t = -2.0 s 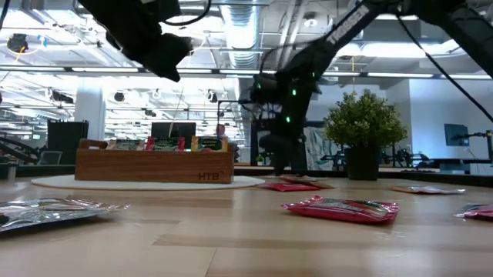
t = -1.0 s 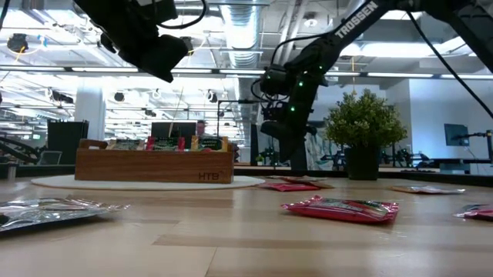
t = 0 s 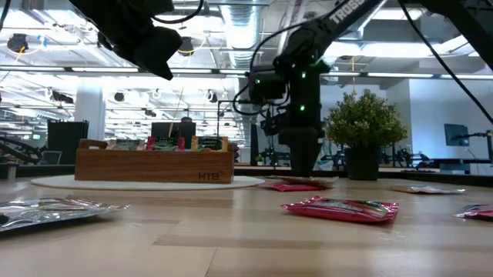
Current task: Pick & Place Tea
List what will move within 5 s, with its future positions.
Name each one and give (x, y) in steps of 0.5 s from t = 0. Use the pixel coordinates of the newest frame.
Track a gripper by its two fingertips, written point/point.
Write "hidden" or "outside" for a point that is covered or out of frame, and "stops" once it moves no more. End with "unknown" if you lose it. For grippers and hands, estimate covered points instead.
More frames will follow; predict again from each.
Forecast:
orange and red tea packet: (308, 184) (327, 186) (330, 186) (331, 186) (328, 184) (333, 187) (336, 189) (339, 189) (344, 186) (346, 168) (354, 150)
tan and black tea packet: (311, 181) (313, 182) (311, 182) (312, 182) (317, 187) (322, 193) (325, 195) stops
orange and silver tea packet: (296, 180) (298, 181) (299, 181) (299, 181) (290, 178) (291, 182) (292, 185) (296, 183) (298, 183) (276, 182) (266, 182)
red tea packet: (289, 187) (289, 187) (289, 187) (289, 187) (286, 188) (286, 188) (286, 188) (284, 188) (283, 188) (276, 188) (272, 188)
robot's left gripper: (171, 77)/(171, 77) (171, 80)/(171, 80) (170, 80)/(170, 80) (172, 81)/(172, 81) (172, 81)/(172, 81) (188, 77)/(190, 77) (283, 120)/(292, 117) (322, 179)/(322, 180) (318, 193)/(318, 193) (293, 174)/(293, 174) (313, 131)/(325, 131)
robot's right gripper: (307, 179)/(307, 179) (325, 170)/(325, 170) (342, 153)/(343, 153) (339, 179)/(348, 185) (347, 192)/(347, 193) (336, 145)/(336, 145) (349, 155)/(349, 155) (349, 170)/(352, 174) (348, 183)/(351, 191) (364, 181)/(364, 181) (351, 126)/(351, 126)

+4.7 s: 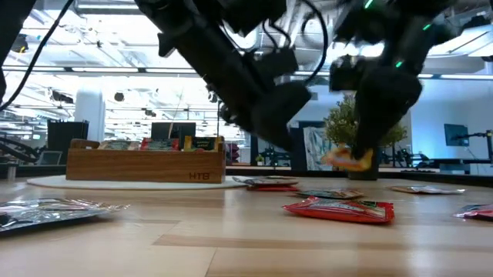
orange and red tea packet: (347, 159) (358, 145) (361, 140) (350, 139) (330, 131) (262, 117) (206, 123) (195, 141) (199, 155) stops
robot's left gripper: (291, 151)/(292, 151) (328, 123)/(344, 117) (332, 119)/(346, 111) (331, 124)/(346, 114) (340, 115)/(341, 114) (280, 88)/(280, 88) (206, 109)/(206, 109) (207, 117)/(209, 117) (207, 123)/(208, 125) (204, 144)/(204, 144) (210, 125)/(210, 125)
robot's right gripper: (354, 159)/(354, 159) (354, 122)/(354, 122) (366, 143)/(366, 143) (349, 131)/(349, 131) (345, 123)/(344, 121) (373, 119)/(369, 109) (372, 113)/(367, 104) (349, 104)/(345, 97) stops

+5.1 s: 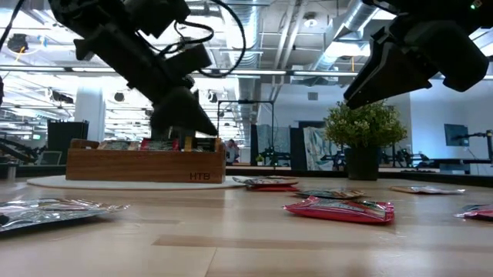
wooden tea box: (146, 163) (143, 163) (145, 163) (145, 163) (146, 163) (147, 163) (147, 163) (137, 163) stops
round white mat: (140, 182) (133, 181) (132, 181) (132, 181) (132, 181) (132, 181) (132, 181) (127, 181) stops
orange and red tea packet: (199, 158) (196, 158) (197, 159) (197, 159) (198, 159) (198, 159) (199, 159) (190, 159) stops
orange and silver tea packet: (266, 182) (251, 180) stops
red tea packet: (272, 188) (260, 185) stops
robot's left gripper: (217, 134)/(217, 134) (211, 150)/(211, 150) (211, 134)/(211, 134) (204, 155)/(204, 155) (202, 148)/(202, 148) (193, 120)/(193, 120) (79, 149)/(79, 149) (71, 156)/(71, 156) (121, 109)/(121, 109) (167, 75)/(167, 75) (168, 76)/(168, 76)
robot's right gripper: (350, 105)/(346, 98) (349, 104)/(346, 98) (348, 103)/(345, 98) (348, 103)/(345, 97) (348, 103)/(345, 98) (323, 98)/(323, 96) (235, 139)/(235, 139) (216, 162)/(216, 162) (264, 141)/(264, 141) (279, 176)/(279, 176) (282, 177)/(282, 177)

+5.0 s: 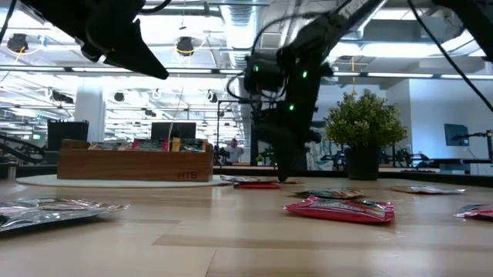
orange and red tea packet: (282, 182) (284, 182) (284, 182) (292, 181) (297, 149) (303, 116) (300, 93) (297, 91) (289, 99) (261, 102) (226, 93)
robot's left gripper: (168, 75)/(168, 75) (194, 98)/(194, 98) (237, 131)/(237, 131) (239, 135)/(239, 135) (241, 115)/(241, 115) (265, 95)/(274, 87) (279, 106)/(288, 95) (284, 98)/(286, 96) (285, 96)/(285, 96) (244, 102)/(244, 102) (207, 85)/(207, 85)
robot's right gripper: (282, 179)/(282, 179) (300, 146)/(301, 146) (286, 180)/(295, 184) (298, 194)/(301, 193) (305, 156)/(306, 155) (308, 115)/(310, 114) (304, 97)/(305, 96) (301, 93)/(303, 92) (300, 96)/(302, 95) (302, 108)/(310, 99) (255, 98)/(258, 104)

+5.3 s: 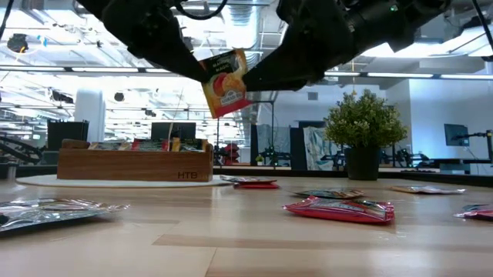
orange and red tea packet: (225, 83) (218, 88) (207, 97) (182, 122) (190, 136) (191, 149) (192, 158) stops
robot's left gripper: (209, 80)/(209, 80) (209, 81)/(209, 81) (185, 89)/(185, 89) (170, 115)/(170, 115) (179, 130)/(179, 130) (181, 130)/(181, 131) (191, 114)/(192, 117) (211, 56)/(212, 54) (253, 79)/(256, 78) (269, 149)/(271, 149) (312, 203)/(315, 204)
robot's right gripper: (244, 83)/(244, 89) (246, 102)/(246, 102) (259, 119)/(259, 120) (268, 119)/(267, 122) (269, 120)/(268, 122) (270, 120)/(269, 123) (279, 122)/(278, 124) (353, 119)/(348, 118) (432, 143)/(419, 147) (358, 152)/(350, 159) (339, 192)/(338, 203)

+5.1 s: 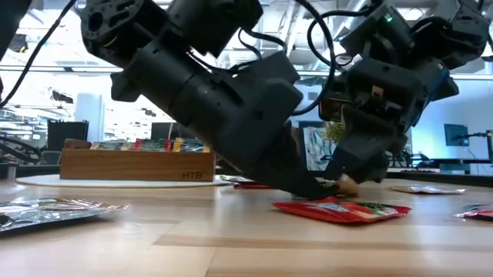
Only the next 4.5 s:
tan and black tea packet: (328, 187) (326, 186) (302, 149) (296, 128) (291, 124) (286, 123) (222, 114) (127, 110) (76, 115) (82, 123)
robot's left gripper: (310, 202)/(313, 203) (274, 189)/(277, 191) (227, 141)/(235, 146) (266, 82)/(278, 69) (267, 111)/(278, 102) (276, 111)/(276, 111) (220, 105)/(220, 105) (101, 86)/(101, 86) (73, 101)/(73, 101) (79, 113)/(79, 113)
robot's right gripper: (341, 192)/(340, 204) (347, 199)/(347, 200) (309, 158)/(309, 159) (309, 138)/(309, 138) (307, 133)/(308, 133) (306, 129)/(306, 129) (304, 127)/(308, 136) stops

